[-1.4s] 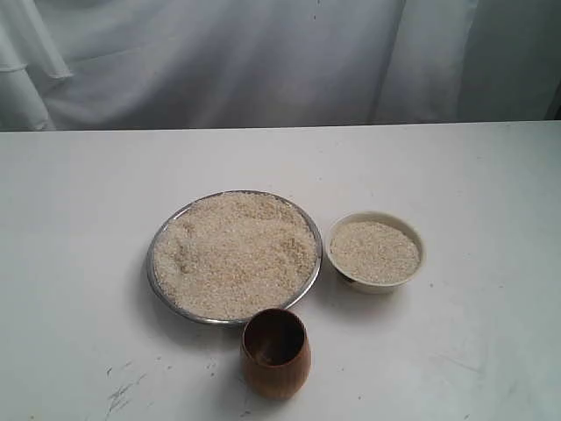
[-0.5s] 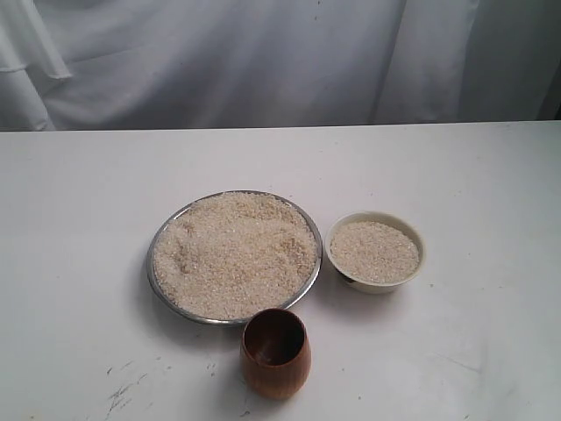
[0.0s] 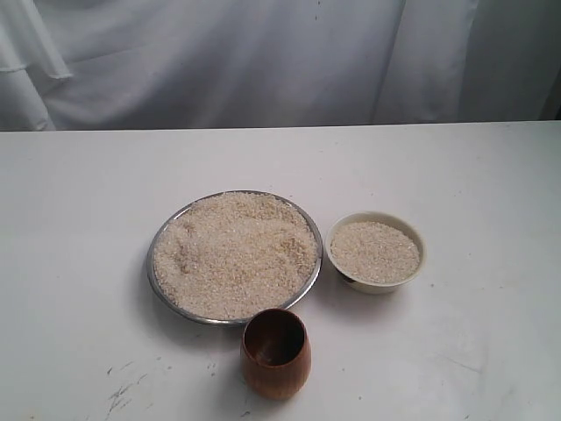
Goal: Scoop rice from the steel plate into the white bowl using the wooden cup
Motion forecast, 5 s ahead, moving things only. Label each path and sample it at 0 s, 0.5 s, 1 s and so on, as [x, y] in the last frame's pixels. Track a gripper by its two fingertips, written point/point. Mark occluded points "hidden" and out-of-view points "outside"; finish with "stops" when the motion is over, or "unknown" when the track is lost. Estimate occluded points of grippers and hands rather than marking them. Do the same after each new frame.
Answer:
robot's right gripper: outside outside [559, 52]/[559, 52] [497, 130]/[497, 130] [502, 122]/[502, 122] [389, 229]/[389, 229] [308, 365]/[321, 333] [298, 402]/[328, 331] [301, 390]/[338, 326] [284, 397]/[321, 332] [280, 380]/[320, 319]

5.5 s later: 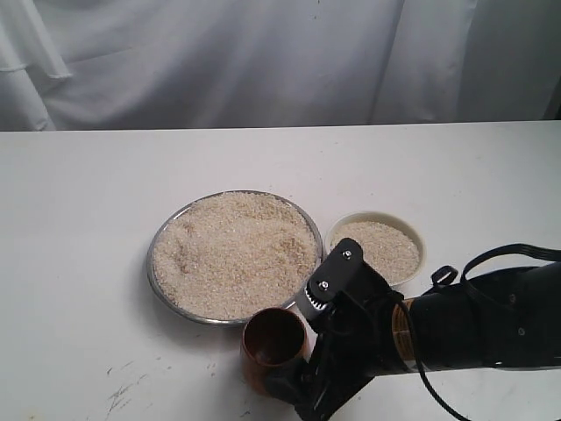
wooden cup: [275, 353] [270, 353] [266, 353] [266, 353] [262, 355] [267, 305] [273, 255] [281, 225] [284, 232] [285, 240] [291, 240]
robot's right gripper: [271, 383]/[311, 324] [263, 372]/[304, 317] [256, 395]/[298, 335] [242, 377]/[287, 320] [239, 376]/[284, 316] [243, 368]/[284, 316] [270, 288]/[314, 237] [259, 231]/[299, 188] [259, 247]/[297, 206] [259, 252]/[296, 210] [274, 252]/[317, 205]

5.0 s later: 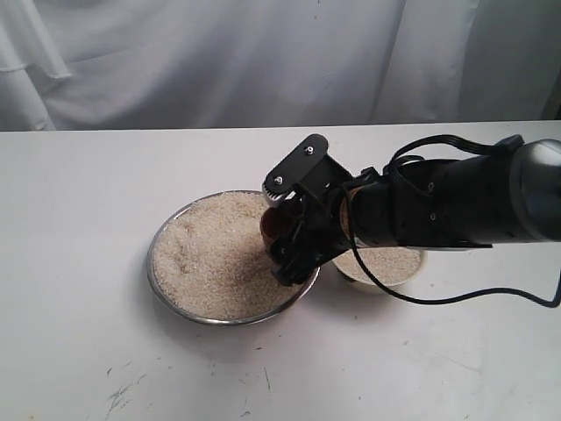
robot's right gripper: [274, 252]/[317, 205] [268, 253]/[309, 203] [263, 245]/[310, 195] [282, 192]/[330, 147] [350, 176]/[351, 176] [387, 169]/[387, 169] [398, 145]/[398, 145] [419, 179]/[419, 179] [400, 199]/[400, 199] [365, 214]/[367, 212] [325, 240]/[362, 202]

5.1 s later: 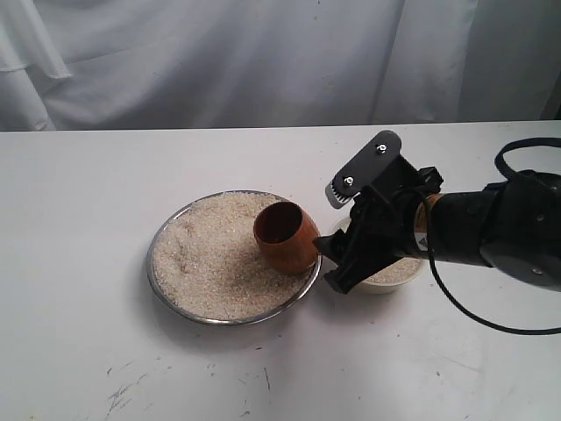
wooden cup: [288, 238] [288, 238] [288, 238] [288, 238] [288, 238] [287, 238] [287, 226] [287, 212] [287, 198] [288, 223] hidden
robot's right gripper: [322, 244]/[359, 204] [306, 259]/[347, 211] [287, 268]/[326, 221] [274, 259]/[312, 214] [273, 265]/[311, 220] [273, 263]/[309, 221] [265, 257]/[301, 215] [274, 246]/[308, 199] [267, 222]/[290, 164] [285, 230]/[294, 168] [287, 240]/[279, 179]

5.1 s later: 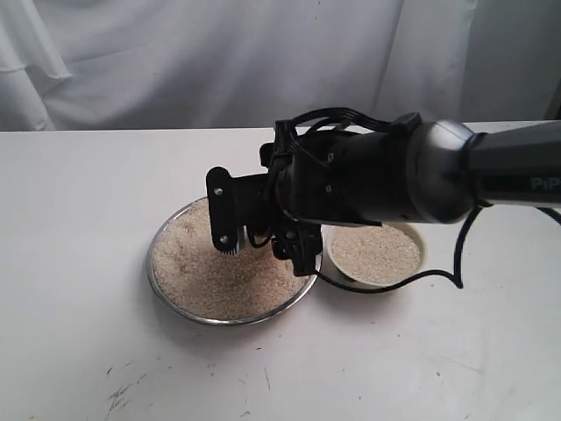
wooden cup: hidden [285, 200] [292, 196] [298, 196] [297, 193] [291, 192] [279, 215] [266, 223] [284, 228] [273, 230] [280, 229]
robot's right gripper: [288, 231]/[280, 170] [287, 217]/[277, 156] [300, 223]/[282, 169] [311, 208]/[290, 156] [284, 229]/[280, 172] [286, 219]/[309, 181] [278, 241]/[296, 200] [275, 247]/[278, 190] [284, 257]/[281, 200] [278, 257]/[278, 200] [270, 256]/[278, 198]

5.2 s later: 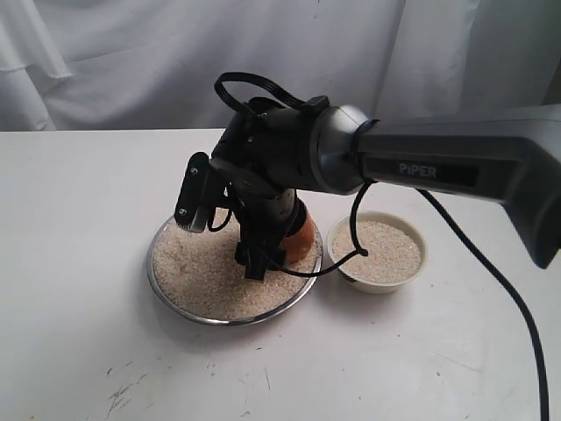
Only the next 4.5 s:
wooden cup: [284, 228] [284, 228] [284, 228] [282, 230] [281, 231] [275, 234] [264, 241] [259, 244] stops
robot's right gripper: [269, 256]/[280, 197] [257, 199]/[277, 138] [337, 162]/[337, 161] [319, 205]/[319, 205] [292, 211]/[292, 211] [310, 214]/[310, 214] [280, 218]/[280, 218] [266, 217]/[266, 217] [257, 216]/[257, 216] [289, 173]/[289, 173]

